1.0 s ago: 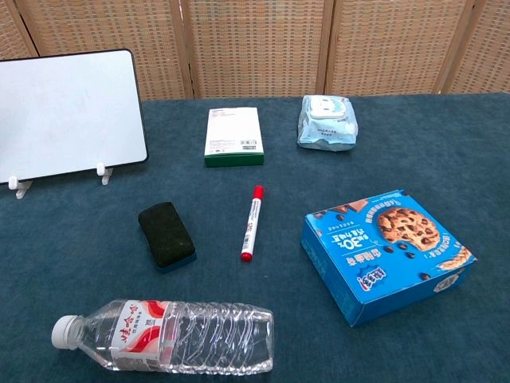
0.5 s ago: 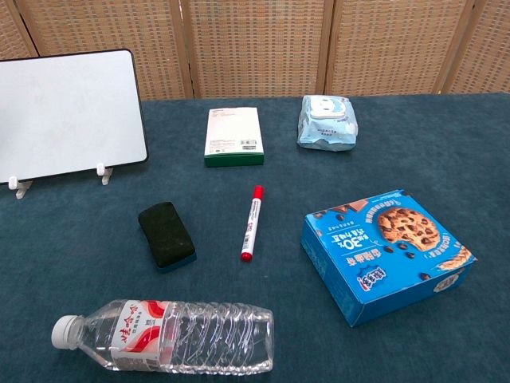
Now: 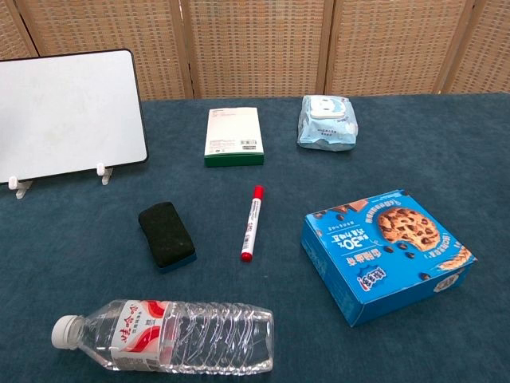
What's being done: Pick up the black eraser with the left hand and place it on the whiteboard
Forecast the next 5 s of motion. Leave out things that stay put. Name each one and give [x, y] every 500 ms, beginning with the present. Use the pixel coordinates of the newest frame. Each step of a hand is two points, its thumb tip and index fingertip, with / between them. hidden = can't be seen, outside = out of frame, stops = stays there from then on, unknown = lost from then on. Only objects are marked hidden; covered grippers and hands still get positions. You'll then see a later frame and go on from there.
black eraser: [167, 237] [167, 237] [167, 237] [167, 237] [167, 237] [167, 237] [167, 237] [167, 237] [166, 237] [161, 232] [151, 198]
silver and black robot hand: outside outside [27, 184]/[84, 84] [84, 203]/[152, 126] [122, 227]/[188, 168] [145, 235]/[198, 191] [144, 240]/[197, 201] [141, 247]/[191, 211] [145, 246]/[185, 219] [142, 239]/[174, 215] [133, 207]/[162, 181]

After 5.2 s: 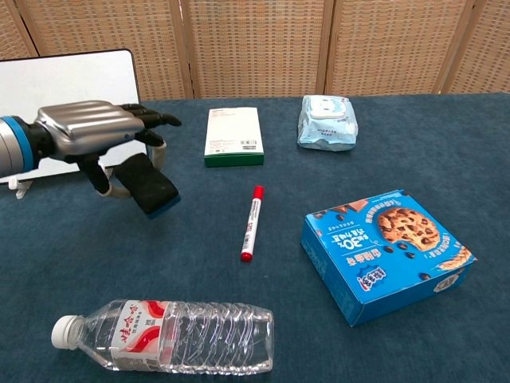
black eraser: [147, 185] [86, 109] [49, 85] [49, 104] [53, 111] [53, 115] [49, 117] [39, 123] stops
silver and black robot hand: [130, 194]/[157, 168] [70, 117]/[95, 93] [35, 92]/[64, 73] [33, 107]/[64, 94] [37, 114]/[68, 101] [37, 117]/[69, 105] [33, 120]/[64, 106] [23, 126]/[54, 110] [18, 129]/[50, 111] [17, 126]/[77, 94] [39, 101]/[96, 37]

